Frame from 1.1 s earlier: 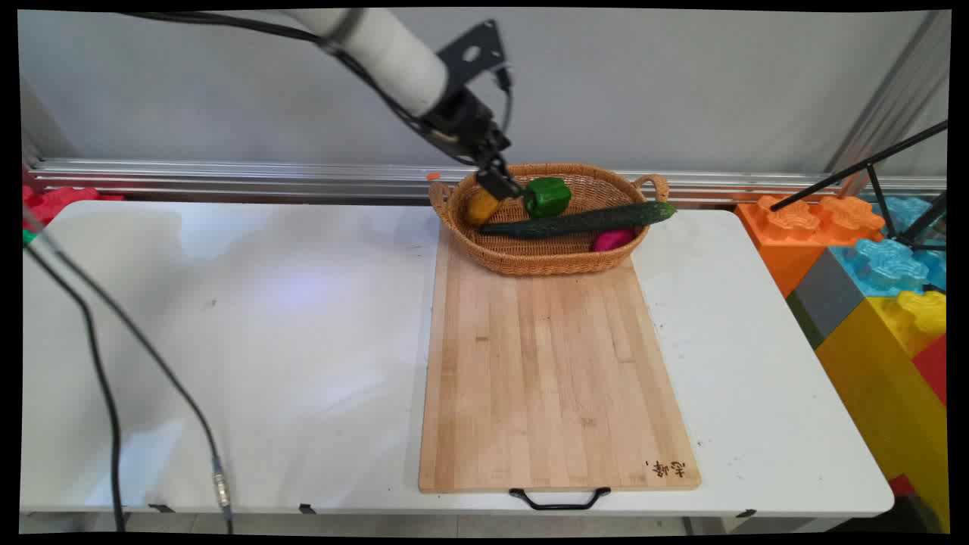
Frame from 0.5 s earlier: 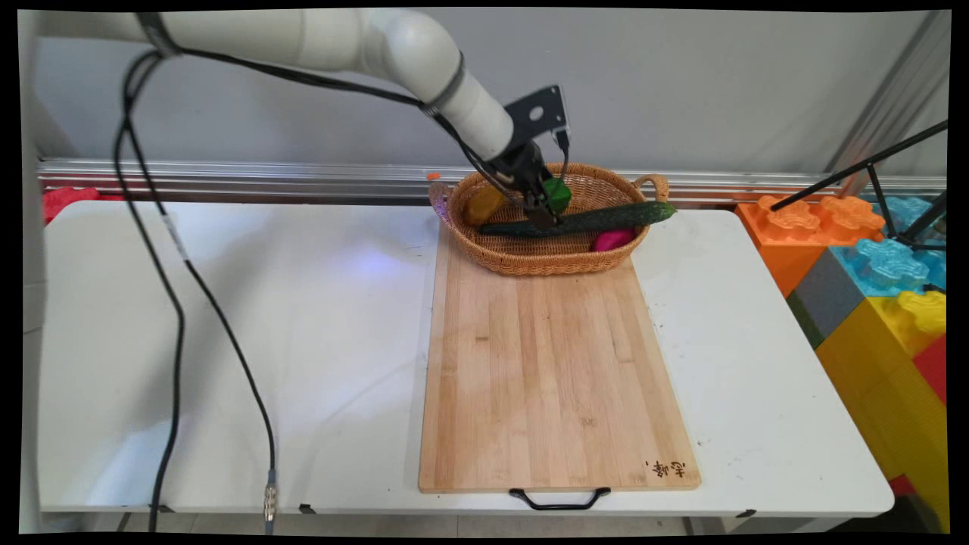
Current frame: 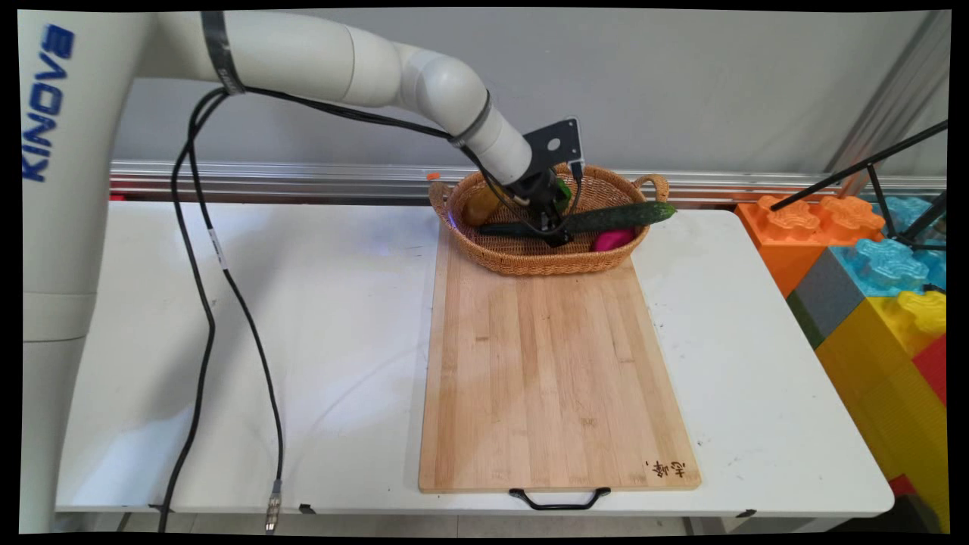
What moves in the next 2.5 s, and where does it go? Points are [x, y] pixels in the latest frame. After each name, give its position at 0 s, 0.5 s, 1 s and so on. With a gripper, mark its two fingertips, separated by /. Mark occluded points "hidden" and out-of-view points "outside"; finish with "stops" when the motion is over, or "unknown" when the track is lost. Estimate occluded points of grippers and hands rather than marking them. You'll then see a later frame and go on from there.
long dark green cucumber: [578, 223] [580, 223] [594, 217] [612, 203] [604, 244] [580, 283]
black robot gripper: [557, 244]/[562, 221] [559, 238]/[560, 220] [570, 232]/[572, 212] [583, 222]/[586, 199] [574, 262]/[576, 240] [556, 300]/[558, 278]

